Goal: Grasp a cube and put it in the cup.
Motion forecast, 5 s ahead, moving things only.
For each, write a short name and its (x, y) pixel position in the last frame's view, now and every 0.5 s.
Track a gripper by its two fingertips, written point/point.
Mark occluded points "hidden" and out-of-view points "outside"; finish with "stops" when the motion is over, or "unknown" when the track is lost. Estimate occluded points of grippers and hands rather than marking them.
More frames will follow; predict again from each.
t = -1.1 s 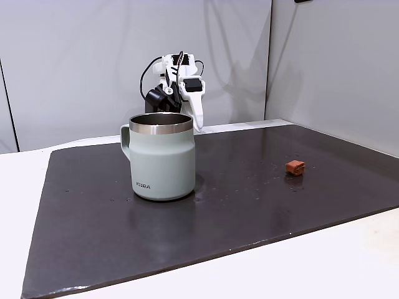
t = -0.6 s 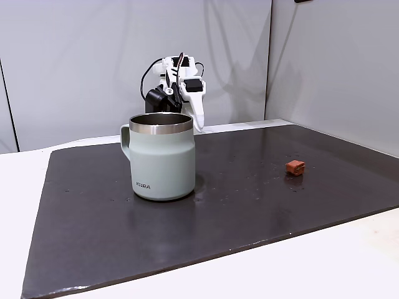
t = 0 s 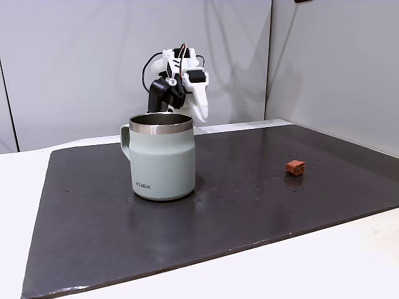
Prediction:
small orange cube: (295, 168) (295, 168) (295, 168) (295, 168) (295, 168) (295, 168) (295, 168) (295, 168) (295, 168) (292, 167) (290, 146)
gripper: (205, 125)/(205, 125) (221, 98)/(221, 98) (251, 94)/(251, 94) (272, 108)/(272, 108) (290, 128)/(290, 128) (296, 136)/(296, 136) (288, 143)/(305, 143) (288, 158)/(306, 160) (289, 171)/(307, 175) (289, 172)/(300, 174) (289, 172)/(295, 173)

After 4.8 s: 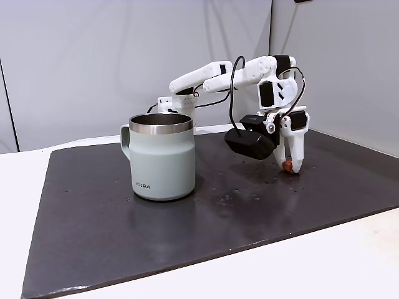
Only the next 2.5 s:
small orange cube: (291, 166) (290, 115) (276, 76) (256, 66) hidden hidden
gripper: (289, 172)/(295, 173) (297, 143)/(303, 142) (272, 76)/(275, 71) (208, 82)/(206, 78) (159, 106)/(155, 104) (156, 116)/(149, 113)

